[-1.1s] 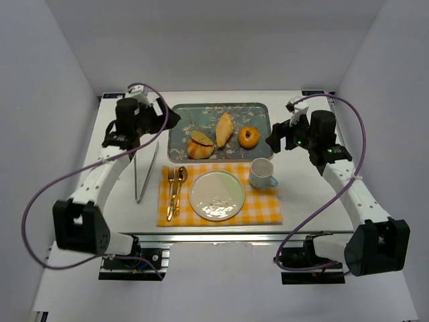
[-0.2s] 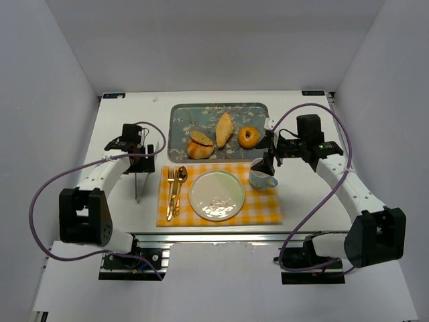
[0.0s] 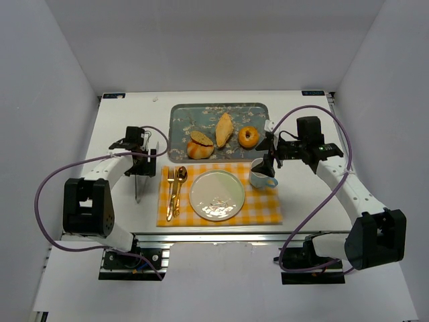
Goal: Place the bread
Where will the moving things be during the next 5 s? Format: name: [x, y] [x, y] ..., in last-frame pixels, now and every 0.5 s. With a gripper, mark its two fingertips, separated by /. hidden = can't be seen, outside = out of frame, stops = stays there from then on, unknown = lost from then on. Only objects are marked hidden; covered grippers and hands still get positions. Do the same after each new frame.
metal tongs: [143, 170] [143, 169] [142, 156] [170, 142] [175, 144] [180, 148] [183, 158] [192, 188] [189, 180] [187, 150] [195, 127]
seeded bread slice: [201, 139] [201, 139] [201, 139] [201, 139] [202, 139] [203, 139] [211, 147] [223, 182] [220, 188] stops
robot's left gripper: [130, 175]/[150, 175] [139, 178]/[149, 179] [143, 165]/[147, 165] [162, 150]/[171, 147] [168, 156]/[176, 152] [177, 155]/[180, 154] [176, 156]/[179, 155] [187, 198]/[191, 197] [180, 191]/[188, 189] [183, 156]/[191, 154] [190, 135]/[197, 132]

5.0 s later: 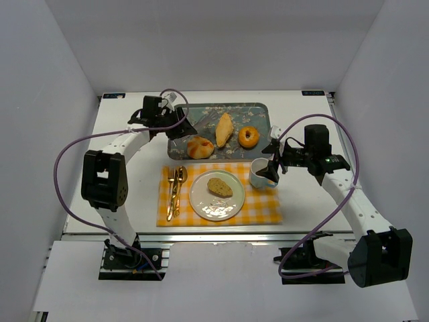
metal tongs: [194, 127] [198, 133] [198, 139] [199, 142] [198, 142] [192, 154] [188, 190] [189, 207] [190, 208] [188, 203] [167, 171]
long pale flat bread: [225, 129] [225, 129] [226, 129] [225, 129] [225, 125] [225, 133] [224, 172] [224, 194] [226, 199] stops
robot's left gripper: [190, 135]/[196, 132] [192, 140]/[199, 137] [194, 147]/[199, 145] [195, 149]/[199, 147] [198, 145]/[200, 144] [189, 167]/[191, 166] [185, 203]/[187, 202] [185, 214]/[188, 213] [182, 216]/[189, 215] [181, 211]/[187, 209] [170, 181]/[172, 180]

